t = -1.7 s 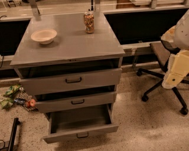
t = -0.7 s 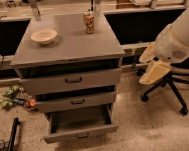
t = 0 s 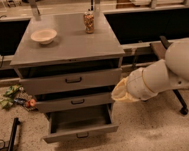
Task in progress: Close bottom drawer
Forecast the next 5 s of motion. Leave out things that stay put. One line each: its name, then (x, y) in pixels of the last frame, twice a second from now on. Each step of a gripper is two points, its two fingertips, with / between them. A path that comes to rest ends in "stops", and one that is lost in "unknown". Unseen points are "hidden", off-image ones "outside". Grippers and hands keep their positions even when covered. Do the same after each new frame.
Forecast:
robot gripper with yellow fingers: (113, 98)/(112, 95) (111, 103)/(110, 99) (105, 110)/(104, 106) (97, 118)/(96, 115) (93, 122)/(93, 119) (92, 125)/(91, 123) (89, 132)/(88, 130) (90, 133)/(89, 131) (91, 131)/(90, 129) (92, 130)/(91, 128) (93, 135)/(92, 132)

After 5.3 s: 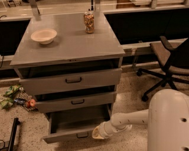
gray drawer with black handle: (80, 124) (80, 124) (80, 124) (80, 124) (80, 124) (80, 124) (80, 124) (80, 122) (80, 119) (80, 117) (79, 115)
robot gripper with yellow fingers: (93, 138)/(92, 136) (94, 140)/(93, 138) (94, 140)/(94, 138) (95, 140)/(94, 138) (96, 140)/(95, 137) (97, 139)/(96, 136) (98, 137)/(97, 134) (100, 133)/(99, 130) (101, 128)/(100, 126) (101, 124)/(100, 122) (101, 121)/(100, 119)

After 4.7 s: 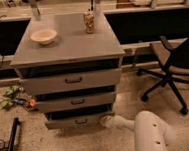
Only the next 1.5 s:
robot gripper with yellow fingers: (101, 123)/(100, 121) (101, 120)/(100, 118) (101, 119)/(100, 116) (99, 120)/(99, 118)

